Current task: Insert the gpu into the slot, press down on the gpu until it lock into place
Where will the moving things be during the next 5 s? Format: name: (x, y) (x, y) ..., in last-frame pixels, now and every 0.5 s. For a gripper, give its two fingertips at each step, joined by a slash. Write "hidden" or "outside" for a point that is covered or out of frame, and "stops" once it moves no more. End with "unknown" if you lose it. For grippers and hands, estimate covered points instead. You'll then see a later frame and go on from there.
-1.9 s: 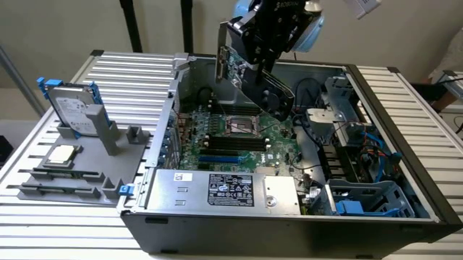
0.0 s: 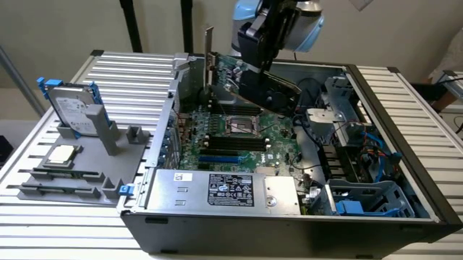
graphics card: (252, 83) (252, 83) (251, 83) (251, 83) (250, 82) (249, 82) (248, 82) (247, 83) (246, 85) (245, 87) (243, 91)
gripper: (258, 77)/(253, 82) (258, 77)/(253, 82) (257, 76)/(253, 82) (256, 76)/(253, 81) (256, 75)/(253, 81) (255, 75)/(253, 81) (254, 74)/(253, 81) (254, 73)/(254, 80) (254, 75)/(254, 82) (252, 80)/(252, 86) (249, 84)/(249, 91)

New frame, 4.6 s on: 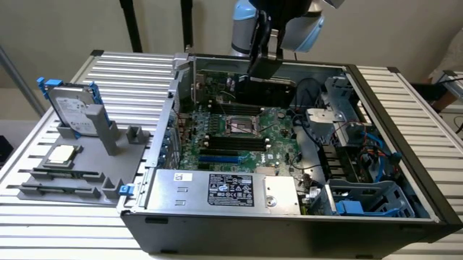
graphics card: (245, 87) (242, 92) (240, 96) (238, 101) (237, 105) (235, 109) (234, 113) (232, 117) (231, 120) (230, 124) (228, 127)
gripper: (251, 80)/(251, 87) (248, 85)/(248, 92) (246, 90)/(246, 96) (244, 94)/(244, 101) (243, 98)/(243, 105) (241, 102)/(241, 109) (240, 106)/(240, 113) (238, 110)/(238, 117) (237, 113)/(237, 120) (235, 117)/(235, 124) (234, 120)/(233, 127)

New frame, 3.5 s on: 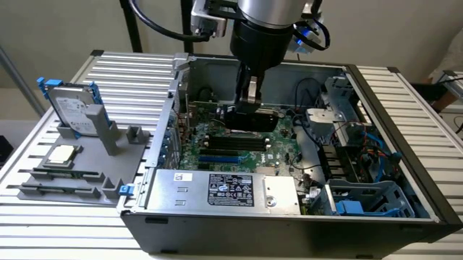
graphics card: (232, 117) (231, 120) (230, 124) (228, 127) (227, 131) (226, 133) (225, 135) (224, 137) stops
gripper: (238, 110)/(238, 117) (237, 113)/(237, 120) (235, 117)/(235, 124) (234, 120)/(233, 127) (233, 123)/(232, 130) (232, 126)/(231, 133) (231, 129)/(231, 135) (230, 130)/(230, 137) (230, 133)/(229, 140) stops

